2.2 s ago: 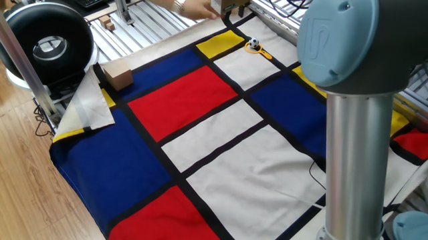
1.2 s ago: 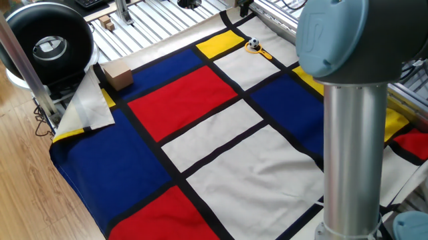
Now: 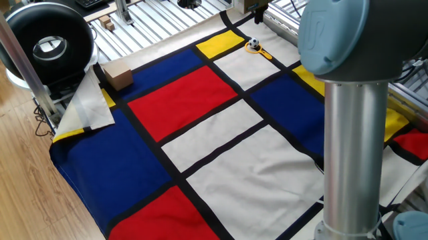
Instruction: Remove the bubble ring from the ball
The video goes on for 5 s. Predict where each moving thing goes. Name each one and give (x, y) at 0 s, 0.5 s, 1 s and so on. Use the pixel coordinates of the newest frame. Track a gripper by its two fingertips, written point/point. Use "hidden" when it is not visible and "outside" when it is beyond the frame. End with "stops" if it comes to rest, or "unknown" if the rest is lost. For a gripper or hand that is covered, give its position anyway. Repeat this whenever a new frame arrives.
gripper: (258, 22)/(260, 22) (255, 30)/(256, 30) (259, 34)/(260, 33) (258, 32)/(260, 31) (258, 35)/(260, 35) (258, 37)/(260, 37) (259, 45)/(264, 42) (263, 47)/(268, 45) (258, 51)/(267, 46) stops

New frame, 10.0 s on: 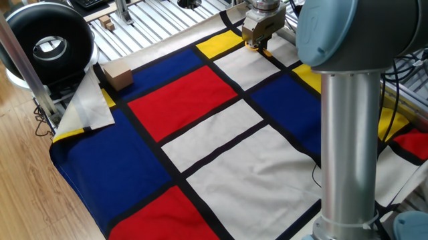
orange bubble ring: (258, 49) (258, 48) (258, 47) (258, 45) (259, 43) (260, 41) (259, 39) (253, 41) (245, 46) (240, 50) (239, 53)
gripper: (262, 49)/(264, 48) (263, 49)/(264, 48) (263, 48)/(265, 47) (264, 46)/(265, 45) (264, 44)/(266, 43) (265, 41)/(266, 40) (264, 38)/(266, 37) (257, 41)/(259, 40) (248, 48)/(250, 47) (244, 52)/(246, 52) (243, 55)/(245, 54)

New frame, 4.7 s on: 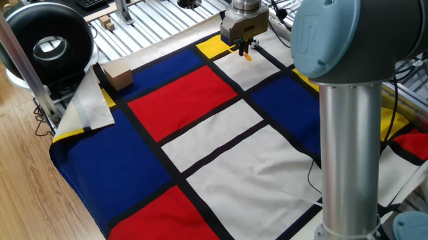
gripper: (243, 53)/(245, 53) (243, 55)/(245, 55) (242, 57)/(248, 55) (240, 56)/(250, 52) (242, 44)/(253, 39) (244, 34)/(249, 32) (236, 28)/(240, 26) (232, 22)/(233, 21) (230, 35)/(235, 33) (232, 51)/(237, 48) (237, 56)/(239, 56)

